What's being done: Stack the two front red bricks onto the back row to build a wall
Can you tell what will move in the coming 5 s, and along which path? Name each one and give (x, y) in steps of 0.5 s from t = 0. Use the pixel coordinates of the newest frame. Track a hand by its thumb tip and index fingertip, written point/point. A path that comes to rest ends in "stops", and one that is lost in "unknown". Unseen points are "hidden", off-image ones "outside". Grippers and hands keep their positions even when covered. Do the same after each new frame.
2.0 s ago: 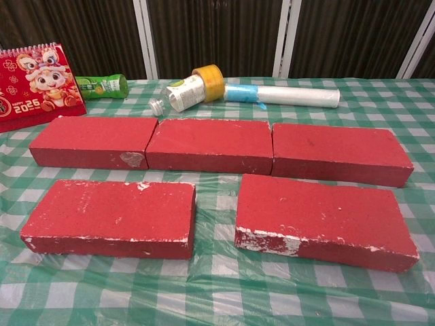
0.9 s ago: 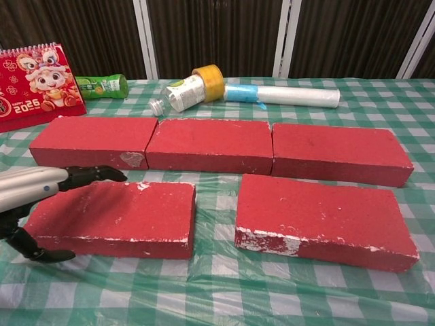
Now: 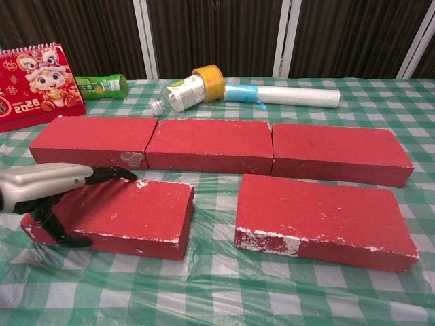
red brick with small white chips: (109, 217) (107, 206) (114, 133) (129, 112) (148, 122) (150, 123) (149, 125) stops
left robot hand: (92, 242)/(137, 179) (89, 230)/(135, 163) (100, 157)/(135, 94) (118, 131)/(144, 77) (138, 138)/(167, 91) (139, 139)/(168, 91) (138, 141)/(167, 94) stops

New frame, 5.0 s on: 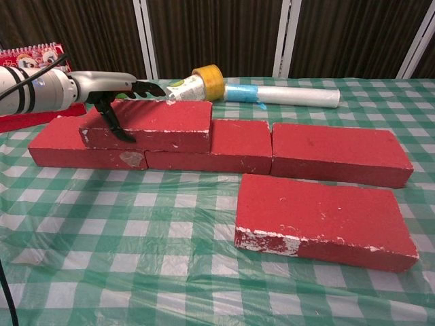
red brick with large white worn patch: (324, 222) (324, 222) (324, 222) (324, 222) (324, 222) (325, 221) (336, 150) (317, 88) (299, 108) (289, 120) (286, 123)
left robot hand: (135, 141)/(165, 94) (135, 136)/(166, 88) (39, 119)/(53, 66) outside outside outside outside outside outside outside outside
right robot hand: outside outside (434, 228)/(391, 148) (386, 245)/(346, 163) (343, 259)/(309, 180) (339, 249)/(312, 180) (353, 179)/(321, 109) (334, 106)/(312, 54) (316, 124)/(288, 79) (305, 135)/(278, 92) (302, 138)/(276, 95)

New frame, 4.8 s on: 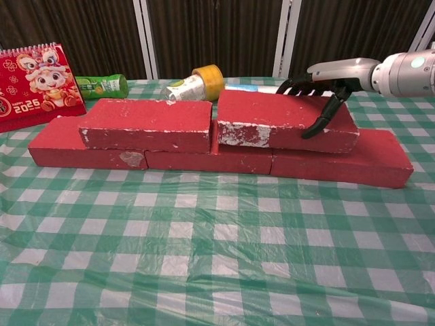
red brick with large white worn patch: (286, 122) (286, 124) (286, 127) (283, 128) (279, 129) (278, 130) (277, 131) stops
right robot hand: (302, 137)/(276, 94) (301, 139)/(276, 96) (301, 142)/(276, 100) (297, 143)/(274, 101) (293, 144)/(270, 97) (292, 144)/(269, 99) (295, 139)/(271, 93) (350, 132)/(324, 76) (385, 142)/(358, 82) (367, 157)/(341, 100) (363, 158)/(338, 101)

